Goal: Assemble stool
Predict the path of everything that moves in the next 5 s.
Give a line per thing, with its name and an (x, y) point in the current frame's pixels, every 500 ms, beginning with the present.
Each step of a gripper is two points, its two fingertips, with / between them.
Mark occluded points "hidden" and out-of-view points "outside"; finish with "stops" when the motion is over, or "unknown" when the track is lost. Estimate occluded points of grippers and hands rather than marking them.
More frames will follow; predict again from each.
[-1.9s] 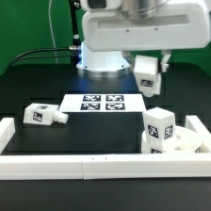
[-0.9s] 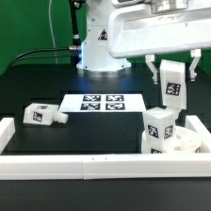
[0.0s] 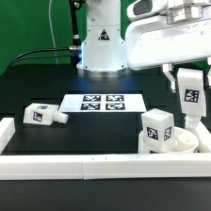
white stool leg: (192, 96) (190, 98) (188, 108) (187, 112) (186, 116) (185, 120) (182, 120) (182, 120) (182, 120) (182, 120) (183, 120)
gripper: (181, 91)/(202, 89) (180, 94)/(201, 92) (178, 102)/(198, 100) (179, 106)/(199, 105) (176, 113)/(196, 112) (176, 115)/(196, 114) (165, 115)/(204, 114) (166, 98)/(206, 96) (162, 100)/(200, 95) (159, 103)/(189, 94) (174, 113)/(193, 103)

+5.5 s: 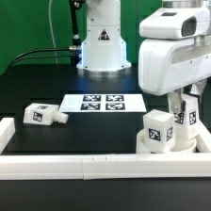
white stool leg: (184, 120) (190, 120) (194, 121) (195, 122) (196, 124) (197, 125) stops
round white stool seat: (167, 146) (169, 146) (173, 145) stops
gripper: (180, 111)/(192, 106) (183, 110)/(203, 109) (184, 109)/(205, 110) (195, 107)/(209, 111) (196, 107)/(203, 112) (192, 106)/(208, 112) (188, 97)/outside (181, 98)/outside (173, 104)/outside (193, 102)/(208, 90) (192, 104)/(194, 91)

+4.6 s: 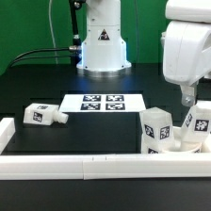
white stool leg: (197, 125) (197, 125) (197, 125) (195, 125) (194, 126) (192, 126) (191, 126) stops
white stool leg: (157, 130) (157, 130) (157, 130) (155, 129) (151, 126) (152, 126) (153, 127) (155, 128) (158, 130) (156, 129) (155, 129)
gripper: (191, 103)/(204, 91) (197, 107)/(193, 93) (201, 120)/(191, 104) (194, 116)/(195, 109) (185, 113)/(202, 111) (186, 111)/(207, 113) (186, 112)/(206, 117) (192, 111)/(203, 119) (196, 112)/(199, 120) (202, 115)/(196, 121) (204, 99)/(209, 110)

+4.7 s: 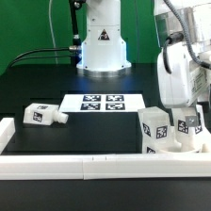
white stool leg: (190, 126) (190, 126) (190, 126) (190, 126) (190, 126) (189, 126) (190, 124) (194, 122) (196, 125) (198, 128) (198, 129)
gripper: (203, 113)/(195, 124) (204, 91)/outside (194, 93)/outside (184, 97)/outside (179, 109)/outside (177, 121)/(206, 112) (183, 117)/(202, 113) (185, 113)/(207, 115) (185, 113)/(203, 118) (192, 113)/(203, 119) (198, 114)/(197, 121)

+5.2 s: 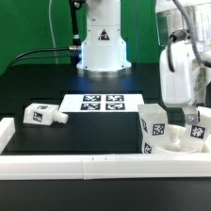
white stool leg: (197, 130) (196, 129) (196, 129) (196, 129) (196, 129) (196, 129) (196, 129) (195, 130) (191, 131) (183, 130) (172, 129)
white stool leg: (154, 126) (153, 128) (153, 128) (153, 128) (153, 128) (153, 128) (153, 128) (153, 127) (150, 120) (150, 113) (159, 110)
round white stool seat: (172, 144) (171, 144) (171, 144) (171, 144) (171, 144) (171, 144) (171, 144) (171, 144) (171, 141) stops
gripper: (198, 115)/(194, 122) (202, 102)/outside (196, 101)/outside (186, 104)/outside (186, 106)/outside (186, 111)/outside (196, 128)/(201, 113) (193, 126)/(199, 118) (183, 126)/(200, 122) (170, 121)/(192, 122) (163, 119)/(183, 125)

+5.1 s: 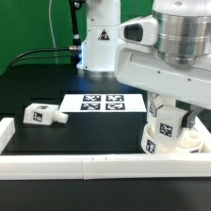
white stool leg: (169, 128) (164, 134) stops
white stool leg: (161, 110) (152, 115) stops
round white stool seat: (172, 140) (169, 145) stops
gripper: (162, 118)/(181, 126) (155, 115)/(183, 130) (128, 96)/(162, 109) (125, 98)/(160, 110) (98, 93)/(129, 103) (82, 92)/(97, 104) (91, 92)/(93, 107) (67, 86)/(63, 101) (66, 88)/(62, 103) (54, 96)/(48, 110) (55, 106)/(50, 122)

